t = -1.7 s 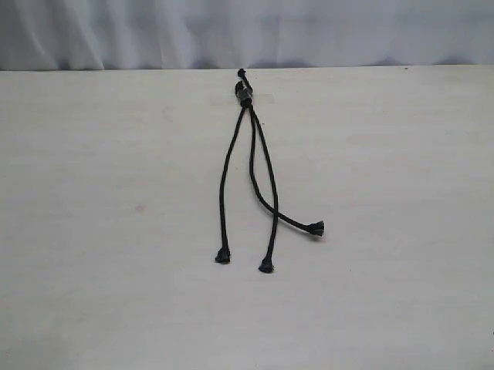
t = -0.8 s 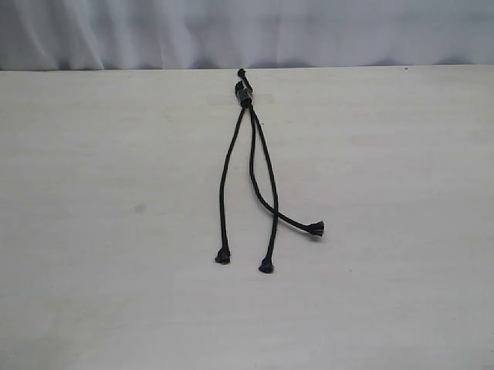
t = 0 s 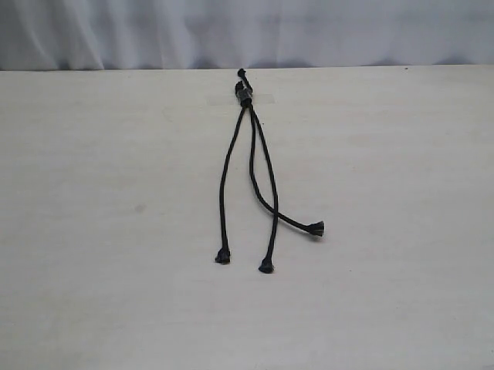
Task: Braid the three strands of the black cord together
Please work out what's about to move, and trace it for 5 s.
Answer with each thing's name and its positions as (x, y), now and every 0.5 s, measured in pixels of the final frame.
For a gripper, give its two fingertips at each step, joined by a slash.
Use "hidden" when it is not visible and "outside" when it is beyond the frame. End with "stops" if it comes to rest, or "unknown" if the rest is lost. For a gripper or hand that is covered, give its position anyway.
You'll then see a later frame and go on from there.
black three-strand cord: (255, 177) (255, 177) (255, 177) (255, 177) (252, 177) (243, 175) (235, 174) (234, 177) (235, 177) (251, 167) (272, 177)
robot's left gripper: outside outside outside (12, 216)/(12, 216) (14, 211)/(14, 211) (14, 210)/(14, 210) (16, 210)/(16, 210) (16, 210)/(16, 210) (17, 208)/(17, 208) (19, 208)/(19, 208) (88, 221)/(88, 221)
robot's right gripper: outside outside (426, 177)/(430, 178) (307, 250)/(330, 238) (294, 240)/(318, 222) (282, 199)/(285, 197) (160, 220)/(168, 217) (188, 215)/(220, 197) (220, 234)/(224, 232) (317, 186)/(320, 185) (324, 225)/(335, 222)

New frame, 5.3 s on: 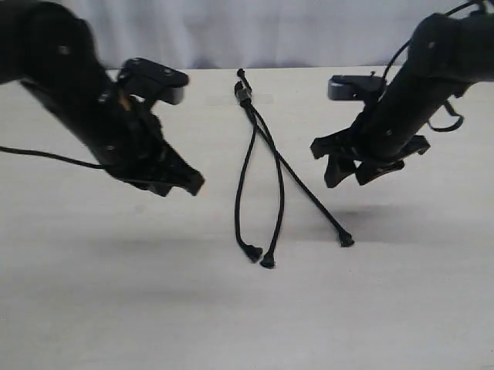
black three-strand cord: (272, 177) (272, 177) (268, 176) (263, 175) (261, 174) (262, 175) (263, 175) (263, 175) (266, 173) (260, 173) (254, 175)
robot's left gripper: (169, 193)/(169, 193) (271, 218)/(296, 239) (298, 209)/(299, 210) (217, 189)/(218, 190) (233, 227)/(234, 228) (182, 176)/(210, 184) (123, 167)/(151, 168) (113, 194)/(141, 194) (109, 212)/(137, 212) (117, 225)/(120, 225) (127, 212)/(130, 212)
robot's right gripper: (325, 185)/(357, 183) (426, 192)/(463, 199) (426, 185)/(463, 191) (410, 176)/(444, 182) (403, 171)/(436, 177) (336, 194)/(368, 191) (242, 244)/(270, 224) (264, 258)/(268, 254) (299, 210)/(301, 208) (338, 210)/(340, 209) (283, 251)/(286, 250)

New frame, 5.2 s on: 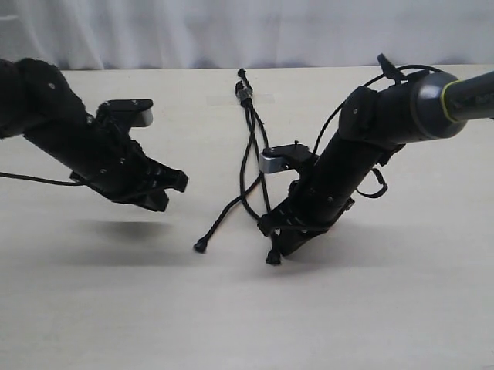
robot's left gripper: (160, 206)/(163, 206) (201, 240)/(205, 241) (216, 266)/(219, 267) (75, 169)/(78, 170) outside outside outside outside outside outside outside
robot's right gripper: (280, 253)/(282, 252) (277, 251)/(280, 250) (268, 247)/(290, 245) (379, 214)/(389, 214) (462, 170)/(466, 170) outside outside (483, 271)/(486, 271) (483, 269)/(486, 269) outside outside

